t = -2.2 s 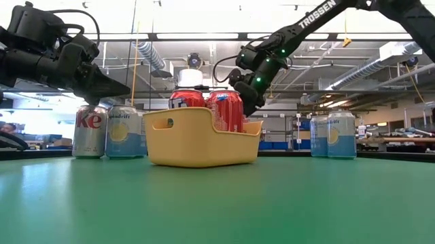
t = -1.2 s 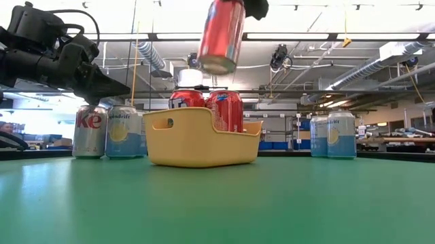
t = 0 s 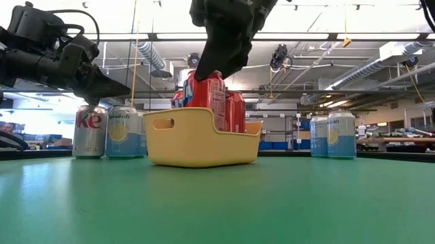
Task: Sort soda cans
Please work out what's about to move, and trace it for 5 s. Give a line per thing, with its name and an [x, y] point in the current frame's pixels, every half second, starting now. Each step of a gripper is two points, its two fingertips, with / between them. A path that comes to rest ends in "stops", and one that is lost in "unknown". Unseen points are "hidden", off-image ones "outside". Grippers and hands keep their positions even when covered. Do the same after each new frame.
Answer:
red soda can: [205, 113] [195, 120] stops
white and blue Spindrift can: [341, 135] [341, 135] [341, 135] [341, 135] [341, 135] [341, 135] [341, 135] [341, 135] [339, 130] [358, 94] [402, 37]
robot's left gripper: [129, 93]/[129, 93] [129, 93]/[129, 93] [129, 93]/[129, 93] [132, 65]/[132, 65] [133, 60]/[133, 60] [136, 98]/[136, 98] [140, 74]/[140, 74] stops
robot's right gripper: [198, 82]/[204, 90] [194, 77]/[200, 87] [206, 48]/[210, 55] [240, 70]/[240, 70] [268, 79]/[268, 79] [306, 71]/[307, 72] [325, 93]/[341, 91] [331, 117]/[349, 109] [327, 138]/[340, 132] [330, 93]/[338, 97] [411, 24]/[415, 43]

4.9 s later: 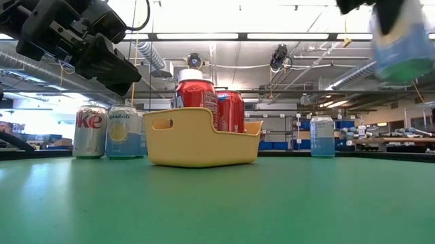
white and blue Spindrift can: [402, 37] hidden hidden [417, 93] [347, 124] [324, 129] [328, 129] [343, 125] [343, 129] [347, 131] [347, 131]
blue-grey plastic basket: hidden hidden hidden [427, 133] [396, 138] [375, 139] [371, 139] [366, 140] stops
robot's left gripper: [138, 77]/[138, 77] [139, 78]/[139, 78] [137, 82]/[137, 82] [137, 83]/[137, 83] [136, 88]/[136, 88] [135, 90]/[135, 90] [133, 89]/[133, 89] [132, 89]/[132, 89] [124, 85]/[124, 85] [129, 76]/[129, 76] [133, 68]/[133, 68]
robot's right gripper: [387, 35]/[391, 51] outside outside [425, 112]/[418, 106] [328, 131]/[334, 124] [310, 133]/[316, 127] [315, 136]/[322, 128] [339, 129]/[340, 122] [339, 135]/[341, 126] [346, 132]/[344, 124] [332, 110]/[328, 105]

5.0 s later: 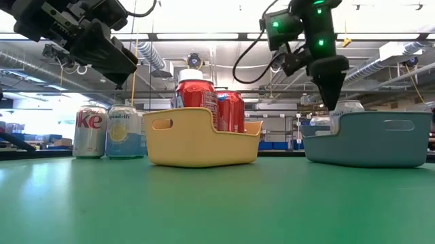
white and blue Spindrift can: [322, 136] [322, 136] [322, 136] [322, 136] [322, 136] [322, 136] [315, 120] [304, 92] [300, 78] [315, 101] [318, 116]
robot's left gripper: [133, 68]/[133, 68] [139, 48]/[139, 48] [145, 53]/[145, 53] [143, 58]/[143, 58] [142, 60]/[142, 60] stops
robot's right gripper: [332, 110]/[328, 105] [339, 94]/[336, 90] [310, 85]/[317, 83] [312, 112]/[322, 109] [310, 126]/[322, 124] [311, 127]/[322, 126] [315, 129]/[327, 128] [308, 93]/[316, 95] [296, 60]/[300, 68] [312, 88]/[313, 93] [314, 105]/[315, 107]

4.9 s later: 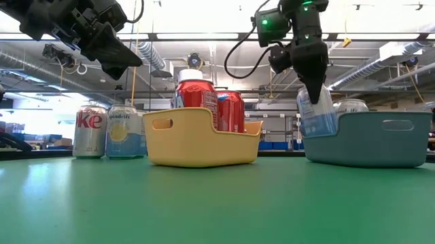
white and blue Spindrift can: [318, 118] [318, 108] [326, 91] [357, 104] [389, 116] [388, 123] [381, 126] [378, 126] [378, 125] [399, 119] [387, 121]
robot's right gripper: [314, 103]/[315, 106] [313, 102]/[313, 104] [323, 67]/[328, 76] [368, 65]/[379, 70] [381, 104]/[391, 104] [380, 111]/[393, 109] [378, 106]/[387, 100] [368, 106]/[377, 103] [373, 105]/[381, 105] [392, 96]/[397, 98] [384, 97]/[389, 99]

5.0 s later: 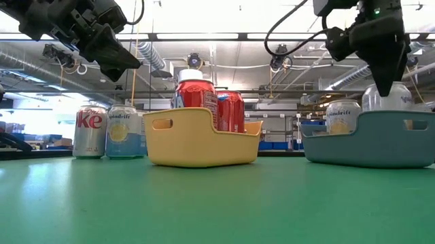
silver Diet Coke can: [90, 132] [90, 132] [90, 132] [90, 132] [90, 132] [90, 132] [90, 132] [90, 132] [91, 130] [93, 110] [88, 68]
robot's left gripper: [138, 65]/[138, 64] [140, 51]/[140, 51] [115, 36]/[115, 36] [121, 41]/[121, 41] [88, 72]/[88, 71] [91, 89]/[91, 90] [98, 96]/[102, 96] [86, 111]/[92, 109] [94, 118]/[98, 117] [87, 91]/[90, 91] [88, 52]/[92, 43]
robot's right gripper: [384, 97]/[389, 99] [373, 78]/[376, 85] [317, 58]/[322, 70] [228, 26]/[235, 43] [211, 52]/[219, 64] [212, 49]/[218, 62] stops

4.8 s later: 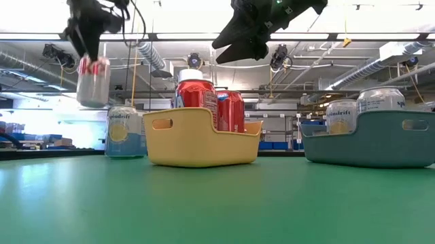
silver Diet Coke can: [93, 81] [80, 48] [1, 7] hidden hidden [55, 97] [49, 110] [39, 122] stops
robot's left gripper: [89, 64]/[94, 60] [76, 35]/[73, 18] outside outside outside [61, 65]/[56, 61] [38, 84]/[43, 83] [28, 93]/[33, 92] [15, 94]/[18, 93] [52, 55]/[60, 48] [105, 33]/[107, 33]
robot's right gripper: [213, 48]/[217, 60] [213, 48]/[217, 60] [213, 48]/[217, 60] [213, 49]/[217, 60] [214, 47]/[217, 59] [216, 49]/[218, 60] [217, 50]/[219, 61] [217, 49]/[219, 61] [216, 48]/[218, 60] [213, 44]/[216, 57] [183, 19]/[188, 31]

